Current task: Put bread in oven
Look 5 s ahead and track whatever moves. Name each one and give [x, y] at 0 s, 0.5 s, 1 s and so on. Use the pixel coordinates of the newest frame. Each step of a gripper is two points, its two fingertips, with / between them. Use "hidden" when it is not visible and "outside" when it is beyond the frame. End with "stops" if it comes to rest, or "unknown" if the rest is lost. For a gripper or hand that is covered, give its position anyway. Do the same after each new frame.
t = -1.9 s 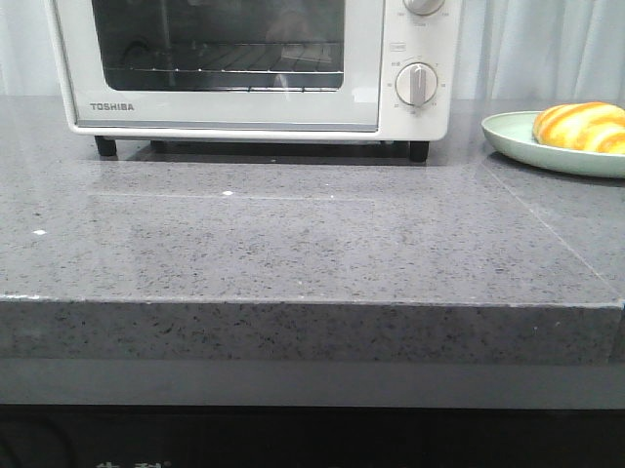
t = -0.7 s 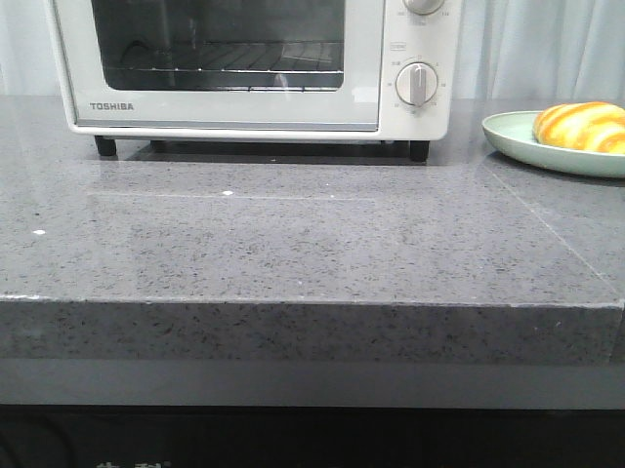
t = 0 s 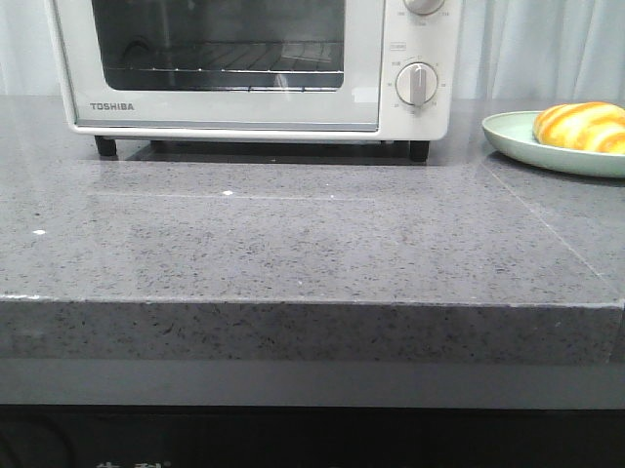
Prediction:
white oven door with glass window: [221, 60] [221, 60] [221, 60] [221, 60] [221, 60] [221, 60] [210, 60] [201, 134] [200, 164] stops
robot's right gripper: outside outside outside outside outside outside outside outside outside outside [619, 98]/outside

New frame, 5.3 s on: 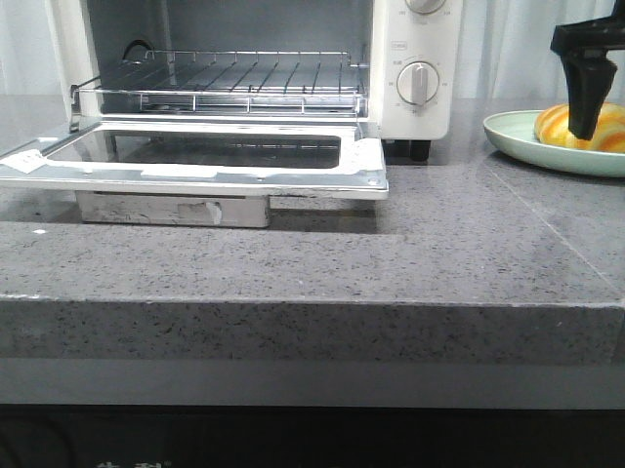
golden croissant bread: [584, 128] [583, 128] [586, 100] [594, 49] hidden hidden [332, 5] [257, 16] [267, 32] [277, 48] [279, 54]
robot's right gripper: [590, 125]/outside [573, 150]/outside [590, 150]/outside outside outside outside outside/[338, 1] [240, 34]/[278, 30] [269, 65]/[303, 61] [257, 68]/[316, 59] outside

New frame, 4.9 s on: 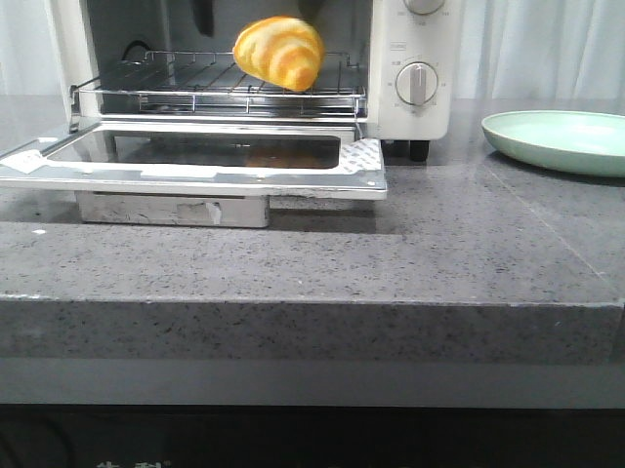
robot's right gripper: [210, 15]/[287, 8] outside outside outside stops

